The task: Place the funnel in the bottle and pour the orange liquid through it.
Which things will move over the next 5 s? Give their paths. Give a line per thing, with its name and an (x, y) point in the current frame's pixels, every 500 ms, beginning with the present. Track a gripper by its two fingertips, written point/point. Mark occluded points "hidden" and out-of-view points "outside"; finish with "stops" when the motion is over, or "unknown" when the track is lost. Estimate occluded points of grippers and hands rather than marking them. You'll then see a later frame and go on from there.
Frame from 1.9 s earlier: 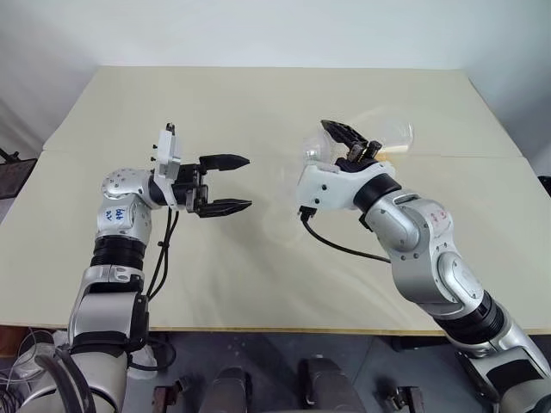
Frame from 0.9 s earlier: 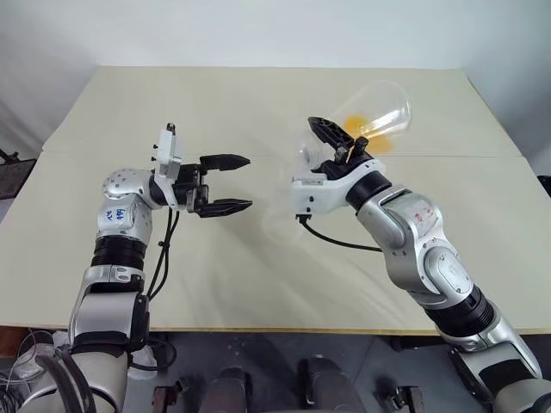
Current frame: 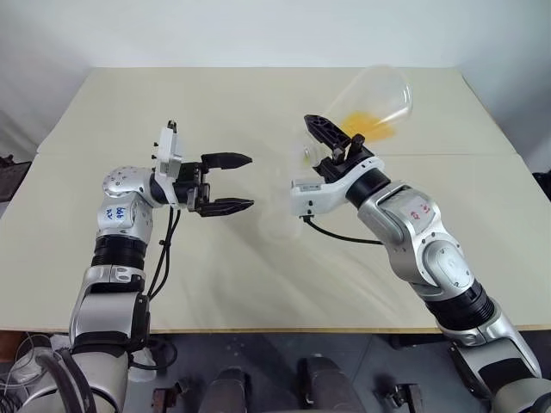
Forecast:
clear glass conical flask: (362, 114) (356, 111) (351, 113) (350, 111) (350, 109) (351, 109) (351, 108) (353, 106) stops
left gripper: (252, 159)/(254, 201) (253, 161)/(254, 202) (252, 162)/(254, 203) (243, 163)/(245, 205) (236, 165)/(238, 206) stops
right gripper: (304, 116)/(315, 162) (299, 117)/(312, 162) stops

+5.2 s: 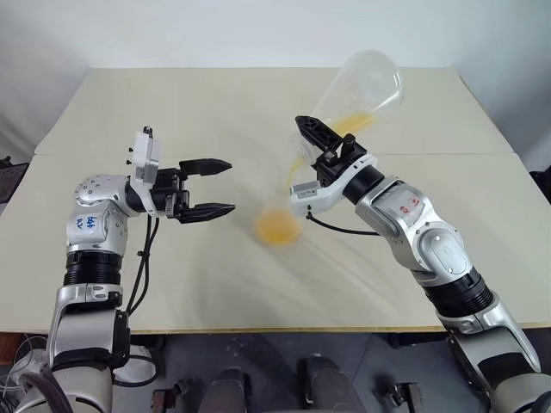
clear glass conical flask: (355, 103) (356, 102) (356, 101) (353, 100) (351, 100) (353, 110) (354, 119) (372, 131) (403, 162) (404, 182) (405, 184)
right gripper: (295, 118)/(312, 161) (296, 117)/(312, 160) (297, 116)/(313, 160) (294, 116)/(311, 160) (292, 118)/(310, 162) (306, 107)/(314, 148) (321, 96)/(317, 134) (361, 87)/(340, 116) (430, 115)/(390, 127) (439, 138)/(393, 146) (449, 115)/(400, 129)

